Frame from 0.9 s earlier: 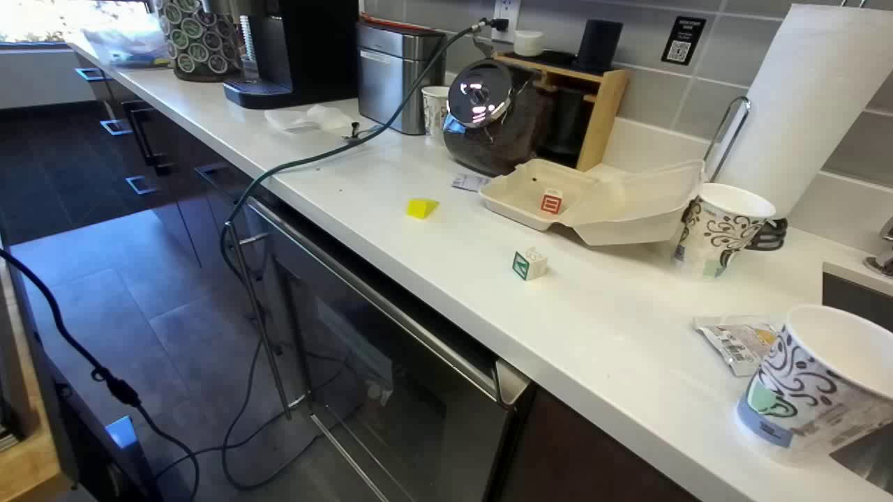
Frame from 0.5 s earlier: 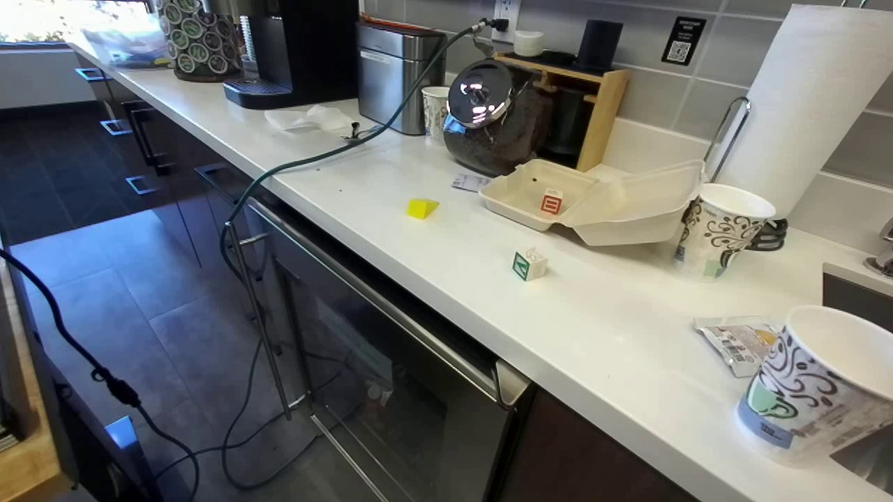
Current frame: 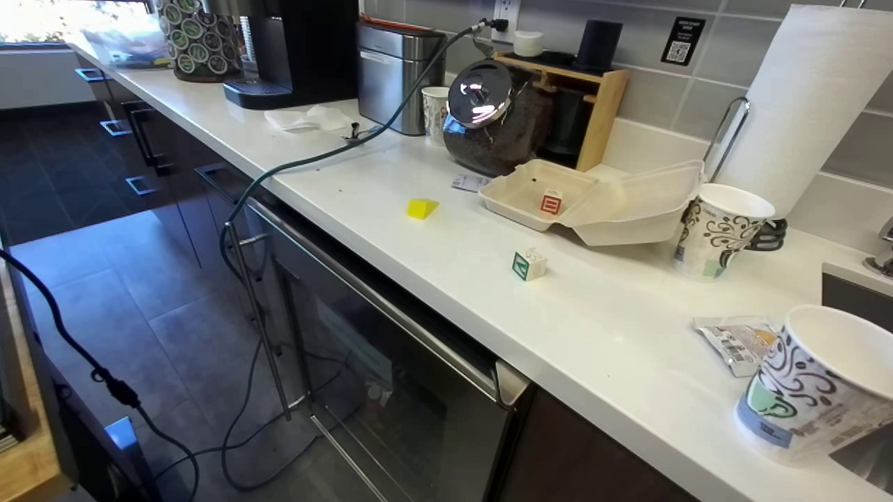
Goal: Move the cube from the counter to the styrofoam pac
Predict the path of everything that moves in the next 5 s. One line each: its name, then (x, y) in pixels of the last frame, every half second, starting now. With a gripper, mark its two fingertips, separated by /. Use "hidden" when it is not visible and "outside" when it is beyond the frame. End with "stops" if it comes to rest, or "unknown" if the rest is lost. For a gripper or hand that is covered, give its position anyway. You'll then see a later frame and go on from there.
white cube with green letter face: (529, 264) (529, 264) (529, 264) (529, 264) (529, 264) (529, 264) (529, 264) (529, 264) (530, 265) (534, 266) (528, 183)
gripper: outside (304, 21)/(307, 4) (311, 17)/(312, 1) (453, 113)/(437, 90) (522, 193)/(499, 164) (539, 203)/(507, 172) (549, 301)/(509, 259) (556, 280)/(513, 243) (550, 279)/(510, 247) (545, 283)/(529, 270) (567, 187)/(549, 177)

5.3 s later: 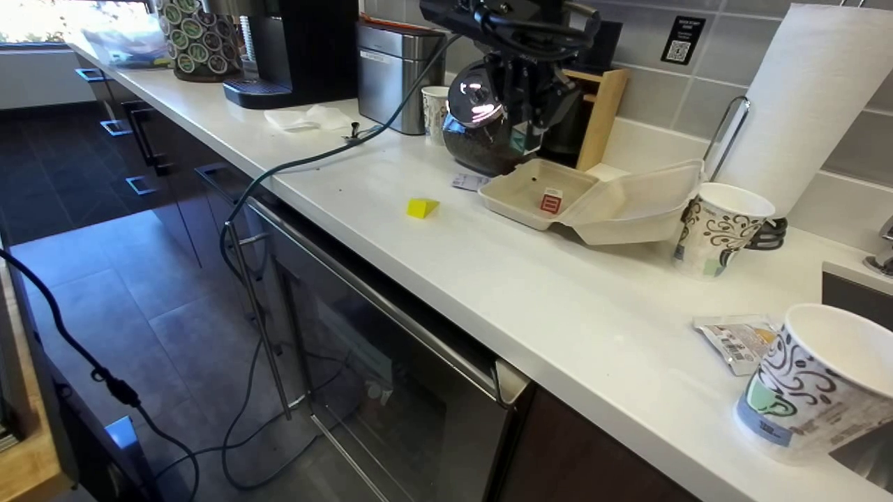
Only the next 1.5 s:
white cube with green letter face: (525, 138) (498, 168) (516, 190) (516, 196)
gripper: (533, 149)/(516, 140) (502, 179)/(488, 170) (526, 196)/(511, 185) (571, 196)/(532, 170)

